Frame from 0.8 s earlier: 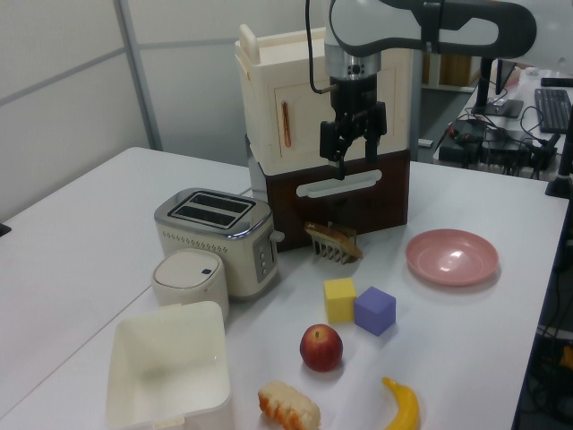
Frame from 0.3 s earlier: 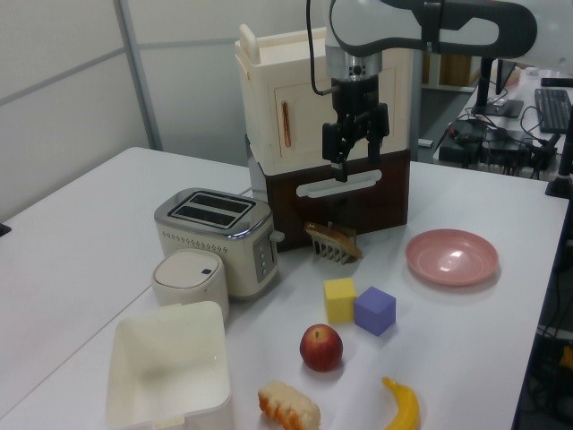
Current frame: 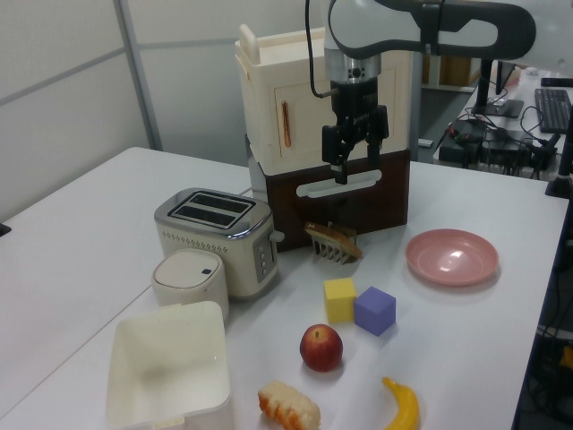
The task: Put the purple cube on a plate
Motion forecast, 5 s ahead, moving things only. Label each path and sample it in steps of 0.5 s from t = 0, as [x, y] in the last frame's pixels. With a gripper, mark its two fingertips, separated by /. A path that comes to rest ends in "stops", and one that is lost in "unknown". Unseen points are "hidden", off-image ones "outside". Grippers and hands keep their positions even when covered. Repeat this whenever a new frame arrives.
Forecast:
purple cube: [375, 311] [375, 311] [375, 311] [375, 311] [375, 311] [371, 308] [365, 308] [361, 309] [362, 305] [392, 267] [436, 241]
gripper: [373, 166]/[343, 183] [370, 173]/[342, 190] [365, 194]/[339, 213] [355, 226]/[336, 250] [370, 253]/[358, 279] [400, 285]/[382, 312] [394, 300]/[371, 326] [385, 298]/[363, 323] [368, 310]/[353, 327] [394, 263]/[379, 278] [452, 239]/[437, 251]

